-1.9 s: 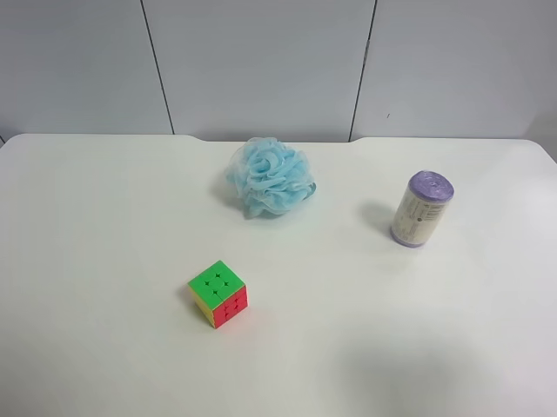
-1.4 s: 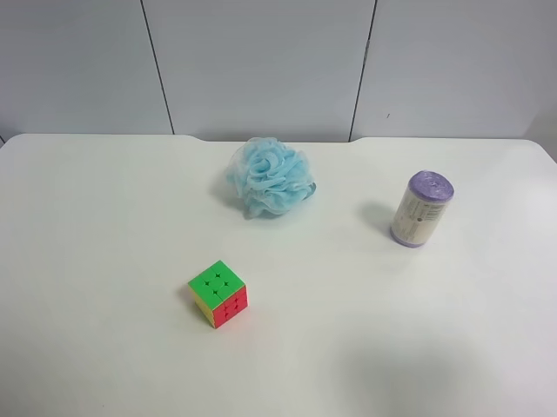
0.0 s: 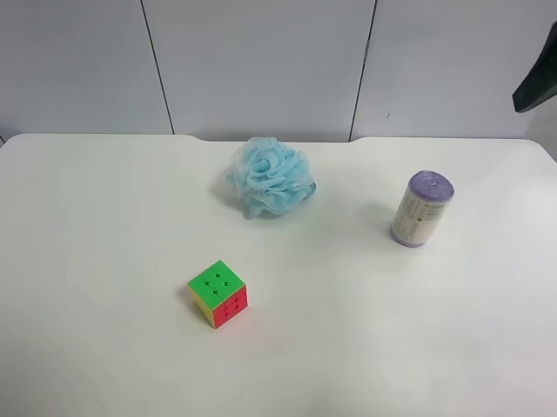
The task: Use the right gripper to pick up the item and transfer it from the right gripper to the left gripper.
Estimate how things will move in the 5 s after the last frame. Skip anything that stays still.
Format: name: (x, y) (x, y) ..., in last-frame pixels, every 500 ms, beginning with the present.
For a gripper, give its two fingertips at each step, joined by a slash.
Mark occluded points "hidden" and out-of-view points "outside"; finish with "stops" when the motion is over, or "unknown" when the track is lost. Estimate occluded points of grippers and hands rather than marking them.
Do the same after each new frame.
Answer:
purple bag roll with white label: (422, 208) (422, 208) (422, 208) (422, 208) (422, 208) (422, 208) (422, 209) (423, 204) (427, 186) (416, 152) (356, 150)
right gripper: (518, 111)/(555, 127) (457, 137)/(530, 152) (431, 154)/(498, 166) (416, 172)/(479, 168) (406, 203)/(466, 185) (399, 216)/(457, 197) (401, 216)/(448, 199) (409, 209)/(445, 194) (412, 190)/(451, 175) (402, 154)/(445, 140) (346, 151)/(388, 136)

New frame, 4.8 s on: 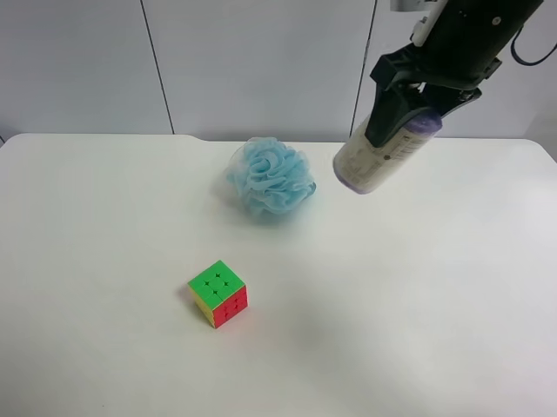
purple bag roll with white label: (387, 146) (309, 157) (224, 189) (190, 192) (186, 197) (177, 198) (168, 196) (156, 197) stops
left gripper: outside outside outside outside (62, 272)/(22, 180) (131, 275)/(103, 180) (163, 269)/(136, 179) (166, 267)/(139, 179) (160, 251)/(142, 189) (160, 256)/(142, 193) (160, 256)/(142, 193)
right gripper: (376, 147)/(419, 133) (301, 158)/(341, 140) (216, 197)/(252, 171) (183, 198)/(221, 170) (180, 202)/(217, 173) (172, 202)/(211, 172) (163, 199)/(204, 170) (150, 199)/(191, 170) (147, 201)/(190, 170) (124, 194)/(211, 174) (169, 225)/(239, 197)

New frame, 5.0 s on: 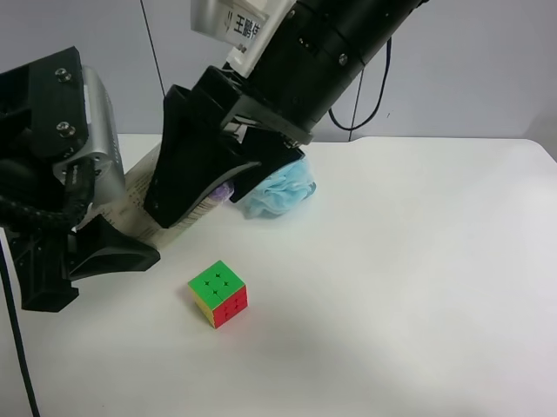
purple bag roll with white label: (155, 196) (155, 196) (155, 196) (155, 196) (155, 196) (155, 196) (155, 196) (156, 196) (157, 196) (148, 201) (131, 208)
left gripper: (160, 256)/(142, 193) (160, 257)/(142, 193) (160, 257)/(142, 193) (160, 257)/(142, 193) (160, 257)/(142, 193) (160, 257)/(142, 193) (160, 257)/(142, 193) (161, 257)/(142, 193) (161, 251)/(136, 199) (154, 244)/(124, 207) (144, 241)/(114, 212)
right gripper: (163, 228)/(233, 202) (242, 186)/(307, 147) (359, 69)/(426, 30) outside (549, 374)/(555, 382) (548, 380)/(555, 388) (547, 381)/(555, 390) outside outside outside outside

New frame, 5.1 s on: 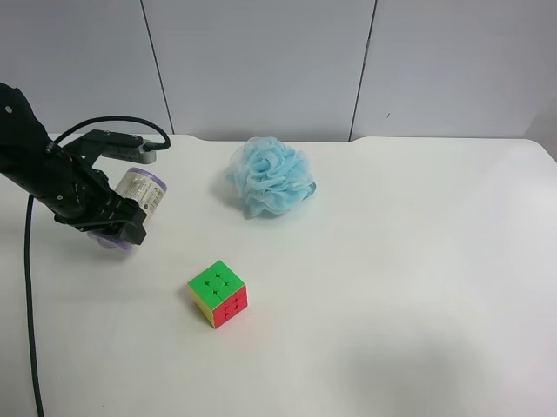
purple bag roll with white label: (128, 209) (135, 211) (143, 219) stops
left gripper: (143, 241)/(112, 213) (150, 241)/(114, 210) (158, 248)/(113, 211) (130, 227)/(84, 189) (107, 208)/(59, 170) outside outside outside outside outside outside

